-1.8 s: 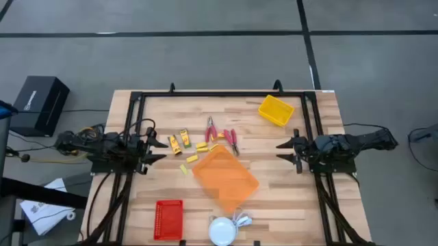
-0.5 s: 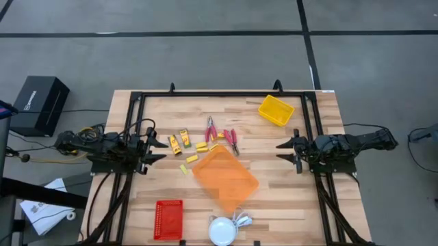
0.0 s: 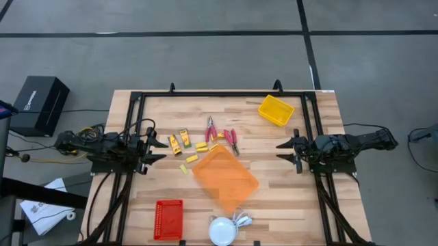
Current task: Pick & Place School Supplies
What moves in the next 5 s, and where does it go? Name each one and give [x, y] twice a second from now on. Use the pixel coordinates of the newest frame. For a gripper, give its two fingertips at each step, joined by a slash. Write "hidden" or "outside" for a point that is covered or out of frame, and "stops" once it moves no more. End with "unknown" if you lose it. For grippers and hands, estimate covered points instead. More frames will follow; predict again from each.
robot's left gripper: [168, 147]/[166, 155] [168, 147]/[166, 155] [168, 147]/[166, 155] [160, 140]/[157, 149] [159, 140]/[156, 148] [159, 135]/[156, 142] [159, 133]/[156, 140] [158, 128]/[154, 132] [157, 128]/[153, 131] [164, 123]/[161, 128] [185, 133]/[188, 138]
robot's right gripper: [276, 155]/[276, 147] [276, 155]/[276, 147] [276, 155]/[276, 147] [276, 155]/[276, 147] [276, 155]/[276, 148] [276, 148]/[276, 141] [275, 149]/[276, 141] [289, 116]/[288, 114] [296, 106]/[294, 106] [301, 100]/[298, 102] [306, 87]/[305, 85]

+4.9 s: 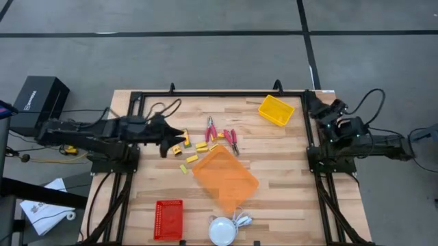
robot's left gripper: [184, 132]/[186, 137] [194, 128]/[197, 133] [193, 119]/[195, 123] [191, 115]/[194, 118] [189, 110]/[192, 114] [184, 110]/[187, 114] [182, 121]/[185, 124] stops
robot's right gripper: [308, 91]/[305, 89] [288, 79]/[292, 74] [258, 94]/[263, 88] [237, 116]/[240, 111] [229, 131]/[233, 126] [222, 136]/[227, 131] [222, 137]/[227, 133] [223, 134]/[228, 130] [225, 139]/[230, 136] [224, 138]/[228, 135] [222, 142]/[226, 140]

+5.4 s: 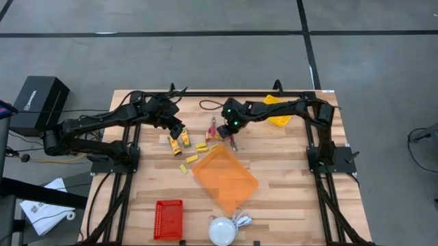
pink-handled pliers: [229, 137] [242, 111] [266, 105] [276, 105] [276, 106] [276, 107] [275, 108] [274, 110] [271, 111] stops
robot's right gripper: [221, 135]/[221, 135] [235, 107]/[236, 107] [267, 101]/[268, 100] [269, 106]/[270, 105] [269, 109]/[269, 108] [268, 108]/[269, 107] [267, 110]/[268, 108] [268, 111]/[270, 108] [268, 112]/[271, 107] [244, 110]/[246, 108] [224, 128]/[228, 126]

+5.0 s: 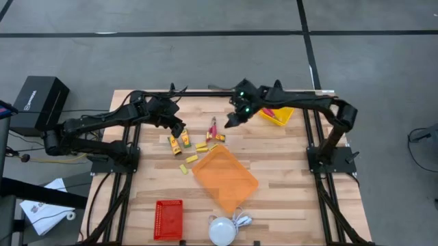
pink-handled pliers: [212, 130] [212, 130] [212, 130] [212, 130] [212, 130] [212, 130] [209, 131] [208, 118] [231, 112] [253, 106] [271, 107]
yellow glue tube: [216, 137] [216, 137] [216, 137] [216, 137] [216, 137] [216, 137] [216, 139] [216, 118] [221, 112] [225, 105] [226, 104]
robot's left gripper: [182, 121]/[185, 124] [177, 131]/[180, 134] [179, 130]/[182, 133] stops
robot's right gripper: [224, 128]/[228, 126] [215, 132]/[221, 132] [214, 130]/[220, 130] [210, 130]/[216, 131] [211, 129]/[216, 130] [211, 128]/[217, 129] [204, 130]/[208, 131] [204, 123]/[205, 123] [204, 119]/[205, 119] [247, 111]/[248, 111] [277, 113]/[278, 112]

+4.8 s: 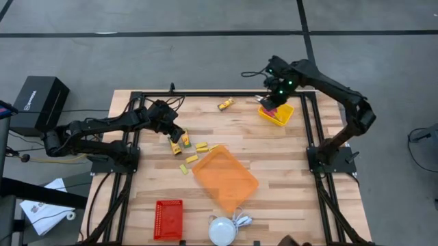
pink-handled pliers: [268, 105] [277, 110] stops
robot's right gripper: [269, 108]/[270, 108] [280, 115]/[280, 115] [277, 114]/[277, 114] [275, 114]/[275, 114] [272, 112]/[275, 111] [276, 110]/[280, 109] [279, 110]/[281, 110] [278, 113]/[278, 113] [281, 115]/[281, 115] [279, 105]/[279, 105] [268, 100]/[268, 100]

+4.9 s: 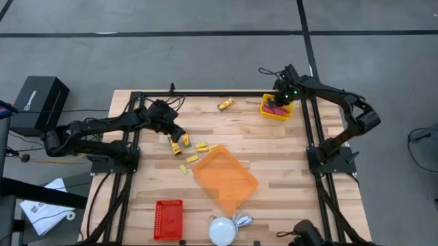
white round device with cable: [225, 230] [225, 230] [226, 229] [227, 229] [232, 226] stops
robot's left gripper: [184, 129]/[186, 132] [194, 121]/[196, 124] [195, 118]/[197, 121] [212, 106]/[215, 112] [223, 102]/[226, 108] [219, 100]/[222, 107] [216, 97]/[219, 103] [222, 97]/[225, 103] [216, 103]/[218, 109] [215, 99]/[216, 105] [220, 103]/[222, 110]
robot's right gripper: [272, 104]/[272, 104] [258, 90]/[258, 90] [247, 97]/[247, 97] [250, 80]/[250, 79] [266, 74]/[265, 71] stops

